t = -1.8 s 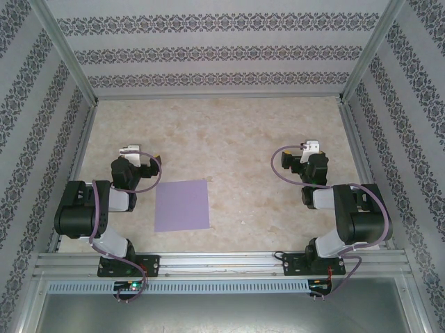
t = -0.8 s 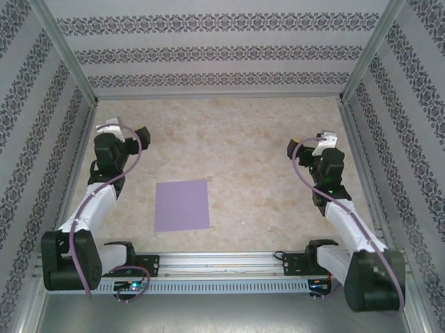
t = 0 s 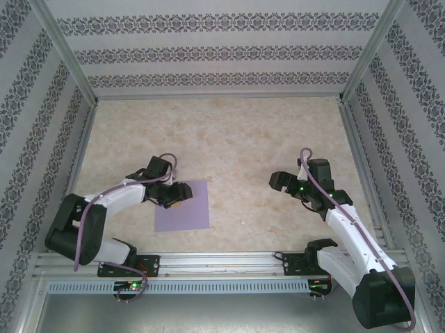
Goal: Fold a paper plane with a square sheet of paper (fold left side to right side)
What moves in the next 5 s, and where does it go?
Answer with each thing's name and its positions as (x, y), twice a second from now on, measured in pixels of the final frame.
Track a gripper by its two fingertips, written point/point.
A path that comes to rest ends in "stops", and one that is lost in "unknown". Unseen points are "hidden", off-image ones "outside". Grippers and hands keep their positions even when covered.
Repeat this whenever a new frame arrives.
purple square paper: (182, 205) (209, 199) (221, 195) (227, 193) (227, 193) (227, 193) (228, 193) (227, 191) (226, 190) (226, 189) (239, 176)
robot's left gripper: (180, 202)/(191, 197) (208, 198)/(216, 195) (226, 192)/(234, 189) (226, 176)/(236, 172) (199, 177)/(207, 174) (205, 188)/(209, 186) (209, 198)/(212, 197) (210, 199)/(213, 198) (211, 199)/(214, 198) (210, 196)/(215, 194) (187, 170)/(198, 165)
robot's right gripper: (272, 179)/(291, 186) (276, 182)/(296, 189) (278, 187)/(298, 193) (278, 183)/(299, 190) (270, 176)/(292, 181) (238, 175)/(259, 174) (229, 180)/(250, 177) (226, 184)/(246, 181) (223, 188)/(236, 187) (224, 194)/(230, 194) (234, 177)/(238, 178)

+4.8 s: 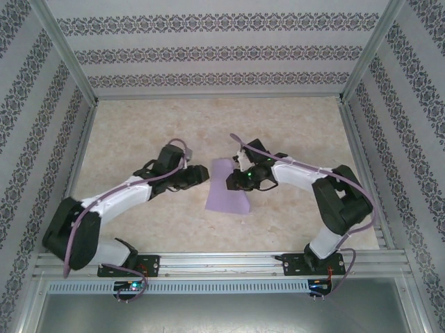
purple square paper: (228, 187) (254, 161) (246, 159) (237, 157) (229, 168) (224, 194) (222, 194) (224, 194) (227, 194) stops
robot's left gripper: (200, 180)/(208, 176) (189, 157)/(200, 155) (204, 144)/(209, 147) (217, 150)/(217, 150) (214, 161)/(214, 161) (208, 189)/(208, 189) (206, 191)/(206, 191) (206, 190)/(208, 189) (213, 185)/(223, 182) (223, 190)/(233, 186) (226, 189)/(228, 188)
robot's right gripper: (228, 188)/(233, 188) (246, 161)/(249, 162) (239, 163)/(239, 162) (233, 158)/(234, 158) (250, 155)/(258, 156) (253, 176)/(257, 178) (244, 189)/(244, 189) stops

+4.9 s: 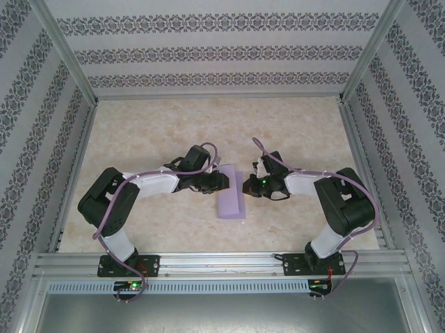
robot's left gripper: (225, 188)/(230, 187) (226, 189)/(226, 189) (226, 190)/(226, 189) (227, 190)/(227, 190) (220, 186)/(225, 184) (216, 191)/(224, 189) stops
robot's right gripper: (243, 191)/(243, 191) (242, 189)/(246, 191) (236, 184)/(245, 189) (232, 187)/(235, 190) (236, 190)/(236, 190) (238, 190)/(238, 190) (239, 191)/(239, 191) (239, 189)/(243, 191) (255, 183)/(263, 187) (258, 187)/(266, 190) (258, 187)/(265, 191)

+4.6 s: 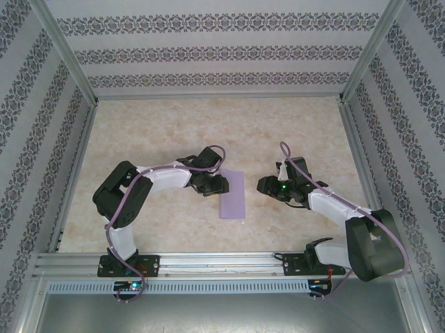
robot's left gripper: (218, 193)/(226, 192) (218, 194)/(226, 192) (217, 193)/(225, 192) (218, 194)/(226, 193) (217, 194)/(226, 193) (217, 194)/(226, 193) (217, 193)/(226, 192) (210, 183)/(223, 182) (224, 187)/(227, 187) (223, 195)/(226, 194) (220, 196)/(222, 196)
robot's right gripper: (258, 187)/(266, 190) (257, 188)/(265, 191) (256, 189)/(263, 193) (255, 190)/(263, 194) (250, 192)/(258, 195) (241, 193)/(241, 194) stops

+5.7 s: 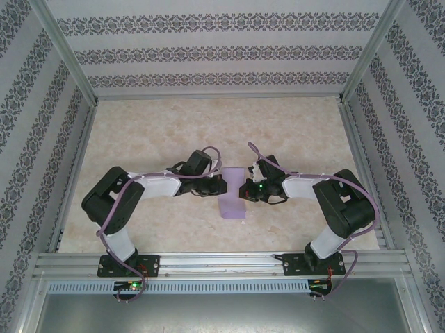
robot's left gripper: (227, 190)/(227, 190) (226, 195)/(226, 195) (225, 195)/(225, 195) (225, 196)/(226, 196) (225, 196)/(226, 196) (225, 196)/(226, 196) (225, 197)/(226, 197) (218, 205)/(219, 205) (226, 193)/(226, 193) (227, 201)/(227, 201) (223, 210)/(223, 210)
robot's right gripper: (240, 197)/(240, 197) (240, 197)/(240, 197) (240, 196)/(240, 196) (242, 196)/(242, 196) (238, 191)/(238, 191) (231, 188)/(231, 188) stops

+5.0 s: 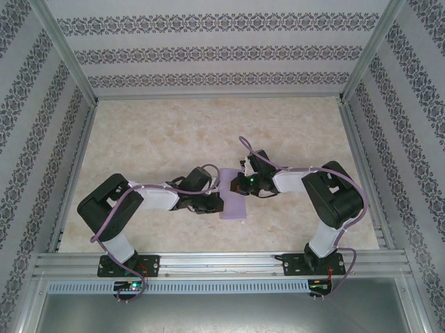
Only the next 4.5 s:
robot's left gripper: (223, 210)/(223, 209) (220, 216)/(221, 216) (216, 221)/(217, 221) (221, 199)/(222, 199) (227, 198)/(227, 198) (227, 199)/(227, 199) (229, 200)/(229, 200) (229, 200)/(229, 200) (230, 194)/(230, 194) (227, 191)/(227, 191)
robot's right gripper: (231, 189)/(231, 189) (231, 189)/(231, 189) (231, 189)/(231, 189) (231, 190)/(231, 190) (231, 190)/(231, 190) (233, 187)/(233, 187) (239, 200)/(239, 200) (236, 207)/(236, 207) stops

